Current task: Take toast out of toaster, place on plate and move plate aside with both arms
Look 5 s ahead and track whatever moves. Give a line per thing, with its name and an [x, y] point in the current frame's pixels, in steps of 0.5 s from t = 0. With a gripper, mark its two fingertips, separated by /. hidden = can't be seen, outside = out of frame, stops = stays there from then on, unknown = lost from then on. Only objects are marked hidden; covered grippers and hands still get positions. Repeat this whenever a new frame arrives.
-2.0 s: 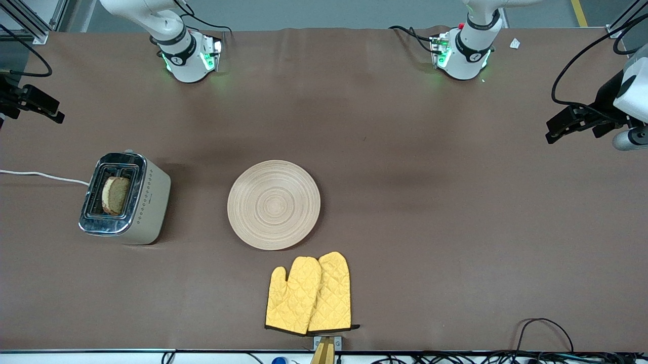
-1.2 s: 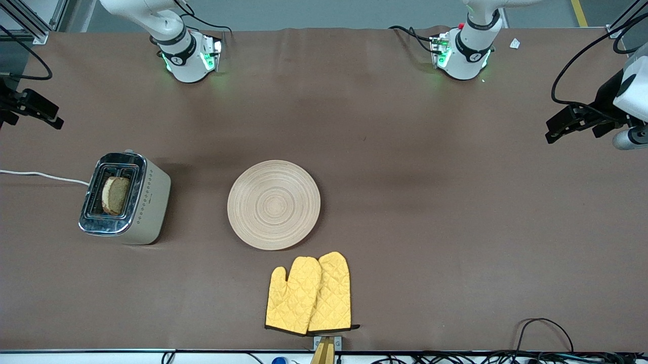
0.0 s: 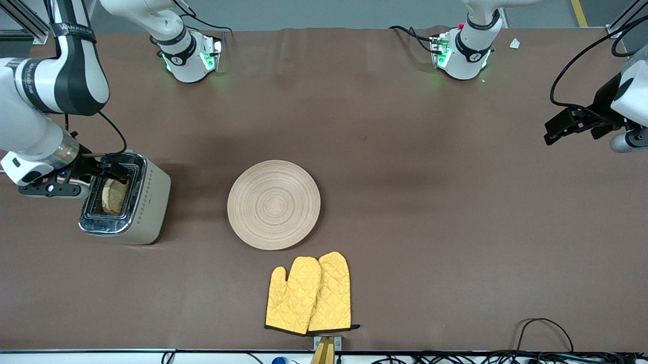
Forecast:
slice of toast: [117, 195] [117, 195] [117, 195] [117, 195] [117, 195] [129, 188] [166, 186] [239, 197] [266, 197] [263, 198] [258, 202]
robot's left gripper: [548, 142]/[590, 136] [547, 143]/[589, 138] [545, 145]/[587, 140] [544, 146]/[586, 141] [544, 146]/[586, 141] [543, 147]/[585, 141] [540, 149]/[582, 144] [536, 152]/[578, 147] [532, 156]/[573, 152] [525, 167]/[563, 166] [470, 192]/[501, 194]
robot's right gripper: [90, 180]/[124, 181] [92, 184]/[123, 185] [101, 188]/[124, 188] [103, 190]/[118, 190] [111, 190]/[114, 190] [103, 182]/[106, 182] [162, 170]/[165, 170] [239, 195]/[241, 194] [258, 191]/[260, 191] [252, 194]/[254, 194] [249, 200]/[251, 200]

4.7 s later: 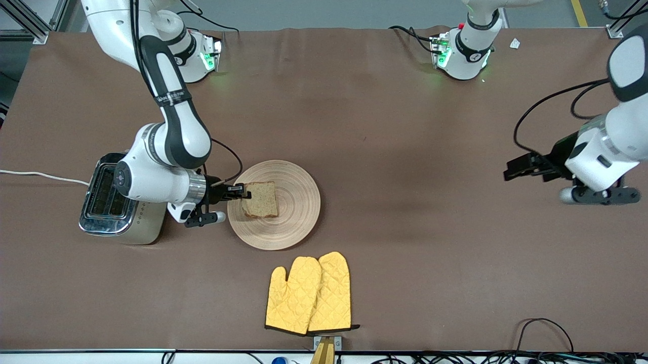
slice of toast: [259, 200] [258, 202] [257, 205] [255, 206] [254, 206] [253, 206] [253, 206] [253, 206] [251, 199] [285, 203] [324, 209]
round wooden plate: [273, 204] [273, 204] [273, 204] [273, 204] [273, 204] [273, 204] [273, 204] [273, 204] [271, 200] [304, 206] [343, 213]
robot's left gripper: [507, 177]/[542, 177] [452, 196]/[482, 199] [403, 208]/[428, 211] [365, 210]/[387, 212] [346, 205]/[361, 208] [338, 201]/[346, 206] [322, 193]/[328, 200] [312, 194]/[316, 198] [310, 196]/[311, 197] [321, 209]/[322, 210] [376, 213]/[377, 213]
robot's right gripper: [248, 196]/[250, 195] [252, 200]/[253, 199] [248, 199]/[250, 199] [238, 201]/[243, 200] [229, 203]/[246, 196] [228, 202]/[245, 196] [210, 204]/[229, 196] [169, 200]/[194, 191] [82, 164]/[118, 157] [9, 120]/[53, 115] outside/[40, 104]

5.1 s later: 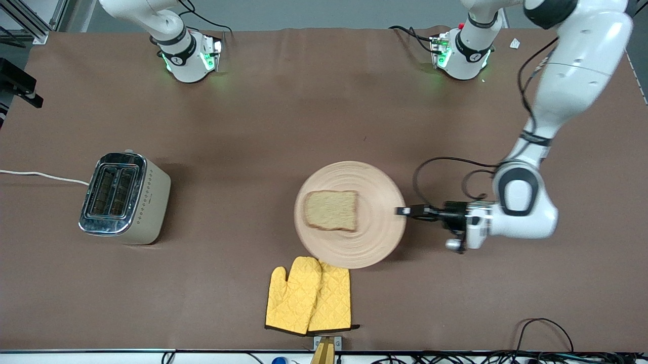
slice of toast: [331, 210] [407, 193] [426, 204] [446, 214] [466, 223] stops
round wooden plate: [350, 214] [426, 198] [445, 207] [465, 216] [484, 225] stops
robot's left gripper: [396, 211]/[397, 212] [471, 197]/[471, 197] [500, 195]/[500, 196] [521, 213]/[521, 214] [525, 217]/[525, 219] [536, 218]/[546, 218] [495, 213]/[520, 207] [480, 200]/[514, 195] [492, 187]/[529, 183] [541, 144]/[587, 145] [534, 107]/[579, 109]

